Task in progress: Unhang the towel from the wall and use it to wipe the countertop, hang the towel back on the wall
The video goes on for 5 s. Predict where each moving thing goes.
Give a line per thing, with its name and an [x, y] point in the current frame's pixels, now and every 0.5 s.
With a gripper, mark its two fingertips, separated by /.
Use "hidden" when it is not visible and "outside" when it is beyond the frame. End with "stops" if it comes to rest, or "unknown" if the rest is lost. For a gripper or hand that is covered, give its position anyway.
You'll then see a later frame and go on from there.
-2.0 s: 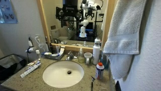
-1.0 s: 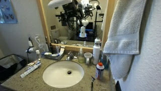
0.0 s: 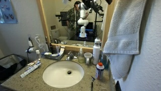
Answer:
light grey towel: [124, 34] [124, 34] [124, 33] [121, 38] [120, 38] [107, 36] [91, 33] [78, 34] [66, 40] [55, 46] [42, 53]
gripper: [111, 3]/[99, 11] outside outside outside outside outside outside [75, 10]/[75, 10] [61, 20]/[61, 20] [50, 25]/[50, 25] [36, 31]/[36, 31]

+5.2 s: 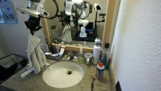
light grey towel: [36, 55] [32, 61] [33, 68] [33, 70] [33, 72] [33, 73] [33, 76] [33, 78] [33, 80] [34, 74] [33, 72]
gripper: [33, 35]/[32, 35] [27, 44]/[27, 44] [30, 56]/[30, 56] [37, 64]/[36, 64] [40, 67]/[39, 67] [36, 67]/[36, 67] [32, 72]/[32, 72] [36, 82]/[36, 82] [37, 79]/[37, 79] [40, 69]/[39, 69] [37, 68]/[37, 68]

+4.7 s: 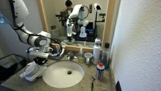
light grey towel: [34, 71] [33, 73] [33, 76] [35, 76] [37, 75] [35, 73] [35, 75] [37, 74] [45, 68] [63, 59] [73, 43]
gripper: [40, 68]/[39, 68] [36, 69]/[36, 69] [35, 75]/[35, 75] [42, 79]/[41, 79] [48, 70]/[48, 70] [42, 65]/[42, 65] [35, 69]/[35, 69] [45, 69]/[45, 68] [53, 58]/[52, 58] [61, 43]/[61, 43] [71, 23]/[71, 23]

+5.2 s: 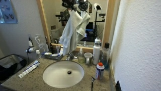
light grey towel: [70, 33] [92, 18] [94, 6] [124, 4] [130, 5] [126, 7] [122, 10] [123, 13] stops
gripper: [76, 12]/[75, 12] outside outside outside outside outside outside outside outside outside outside

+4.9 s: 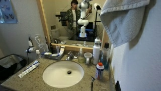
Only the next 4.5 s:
light grey towel: [124, 13] [124, 14] [124, 15] [125, 16] [125, 17] [125, 22] [125, 24] stops

